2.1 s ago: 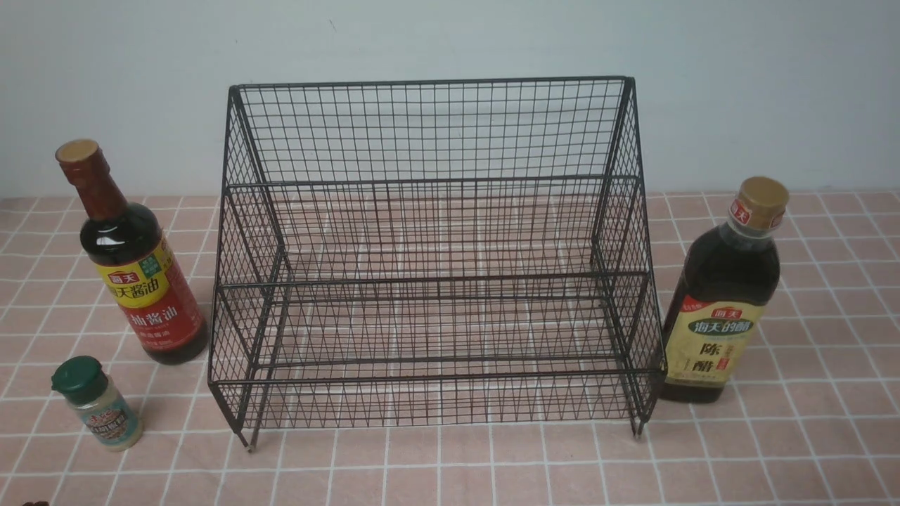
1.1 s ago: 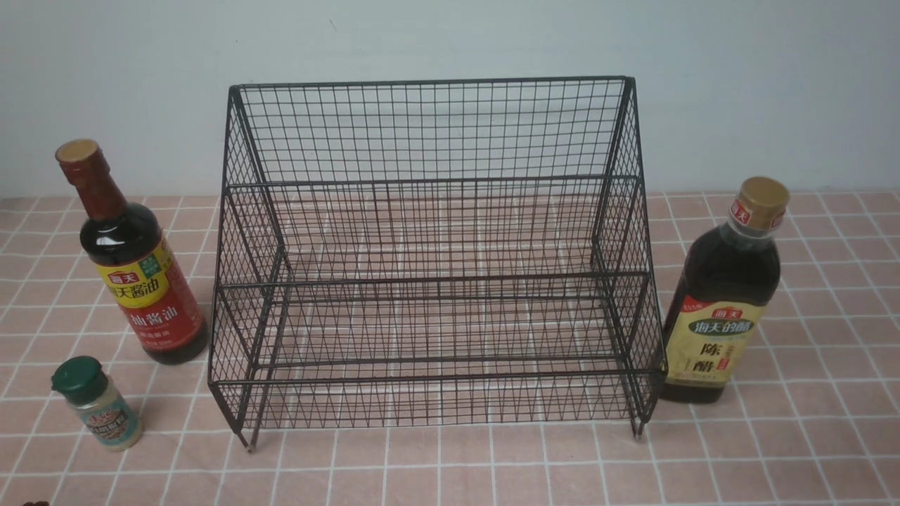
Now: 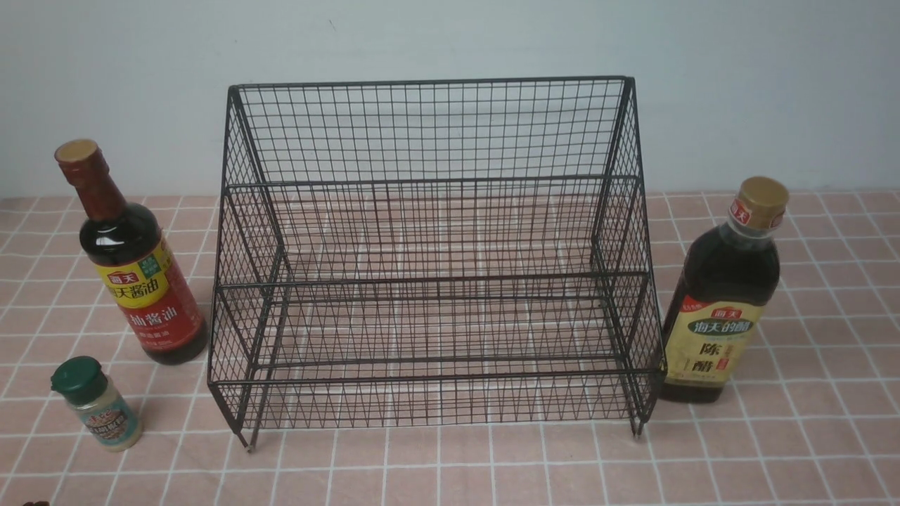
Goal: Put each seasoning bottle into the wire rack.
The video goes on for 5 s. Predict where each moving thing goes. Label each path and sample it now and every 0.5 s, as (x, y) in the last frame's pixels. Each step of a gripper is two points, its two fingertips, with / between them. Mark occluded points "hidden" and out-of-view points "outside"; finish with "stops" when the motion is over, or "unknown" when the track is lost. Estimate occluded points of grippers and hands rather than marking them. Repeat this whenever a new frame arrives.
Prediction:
vinegar bottle with yellow label: (721, 298) (721, 298) (721, 298) (721, 298) (758, 273) (685, 193) (605, 129) (568, 179) (552, 226) (544, 235) (538, 235)
robot's right gripper: outside (769, 121)/(835, 118) (719, 170)/(781, 166) (707, 202)/(755, 199) (730, 171)/(771, 166) outside outside (542, 30)/(580, 30) (520, 126)/(555, 123) (541, 52)/(587, 49) outside

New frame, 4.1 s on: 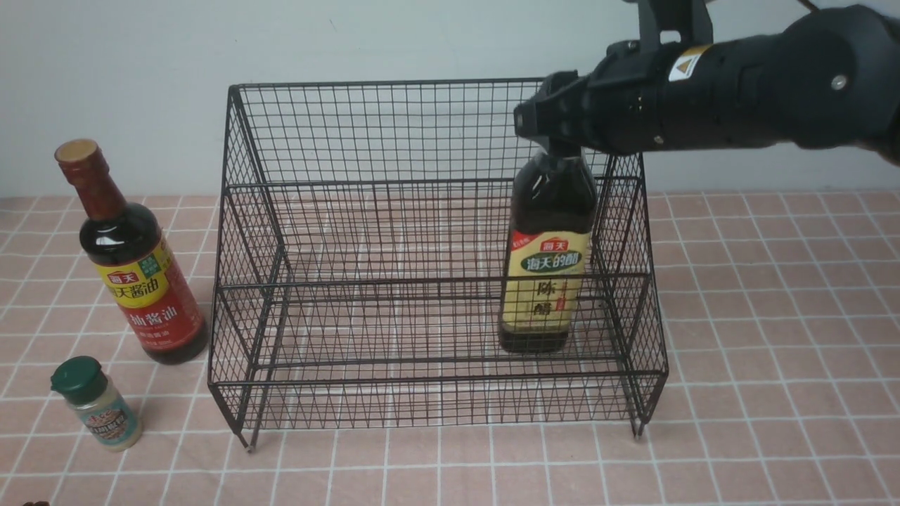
robot's left gripper: outside outside outside outside outside outside outside outside outside outside outside/(68, 118)
robot's right gripper: (519, 123)/(555, 119) (568, 15)/(617, 11) outside outside outside outside stops

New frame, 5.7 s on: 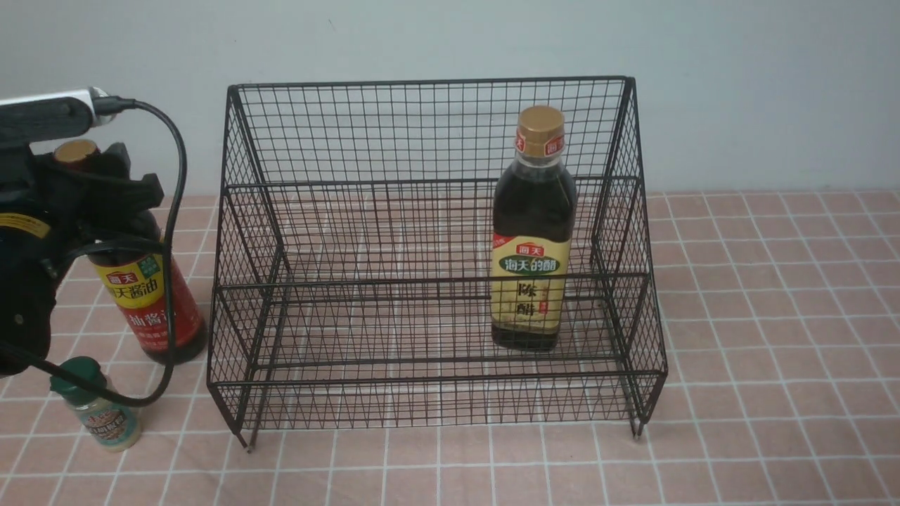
soy sauce bottle with red label: (135, 261) (80, 166) (171, 78) (257, 64) (314, 147) (327, 187) stops
robot's left gripper: (73, 158)/(130, 151) (36, 36)/(76, 35) outside outside (321, 39)/(350, 45) (331, 85)/(358, 91) (298, 15)/(351, 26) outside (1, 260)/(3, 260) (0, 323)/(79, 309) (29, 366)/(108, 347)

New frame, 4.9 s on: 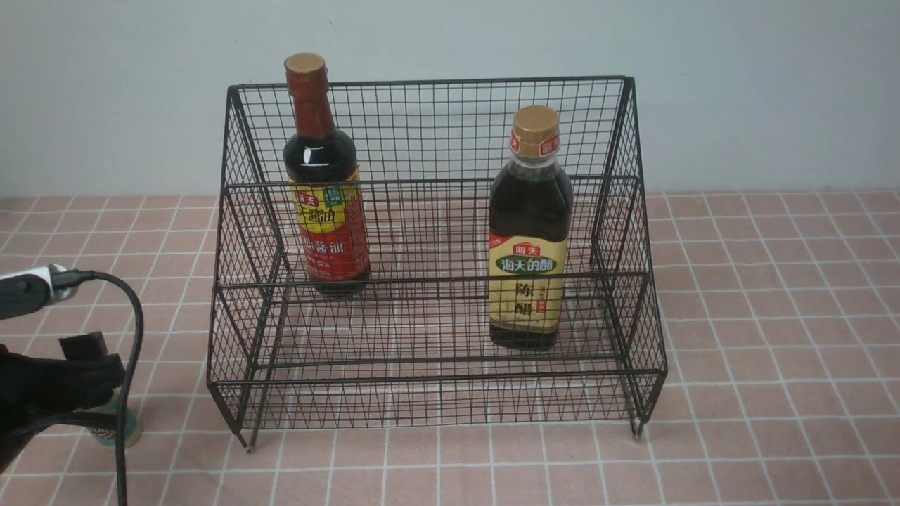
small spice jar with green cap: (97, 403) (96, 397) (119, 387) (194, 374) (269, 362) (320, 356) stops
robot's left gripper: (21, 357)/(104, 337) (48, 372)/(105, 359) (39, 320)/(84, 313) (117, 173)/(165, 181) (286, 262)/(323, 275) (314, 314)/(348, 327) (288, 289)/(346, 310) (196, 280)/(198, 281) (34, 286)/(34, 286) (46, 505)/(46, 505) outside

